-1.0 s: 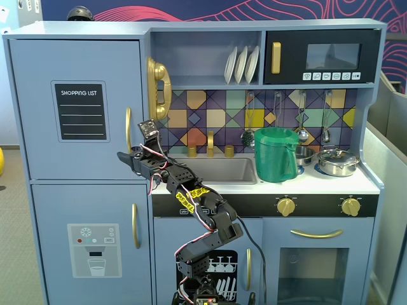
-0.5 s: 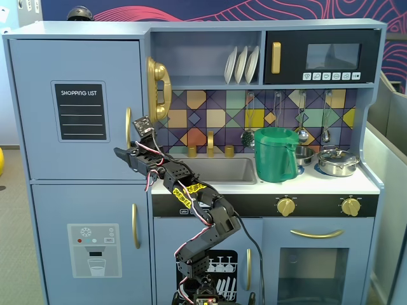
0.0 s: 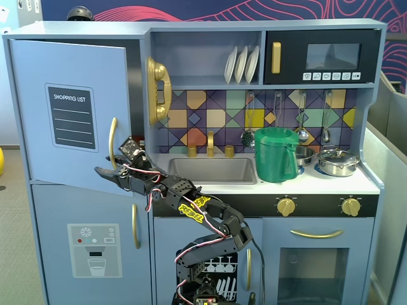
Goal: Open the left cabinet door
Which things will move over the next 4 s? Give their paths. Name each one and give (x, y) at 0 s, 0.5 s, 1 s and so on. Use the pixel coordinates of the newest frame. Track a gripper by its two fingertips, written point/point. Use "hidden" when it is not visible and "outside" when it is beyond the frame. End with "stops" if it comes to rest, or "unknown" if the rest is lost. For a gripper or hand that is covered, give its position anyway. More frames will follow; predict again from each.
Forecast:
blue door with shopping list: (74, 116) (78, 114) (74, 115) (71, 117) (61, 120) (55, 121) stops
gripper: (106, 160)/(101, 165) (140, 155)/(134, 159) (160, 160)/(155, 161) (136, 153)/(131, 156) (105, 166)/(101, 171) (104, 170)/(101, 174) (184, 180)/(180, 182) (210, 245)/(205, 245) (213, 271)/(209, 271)

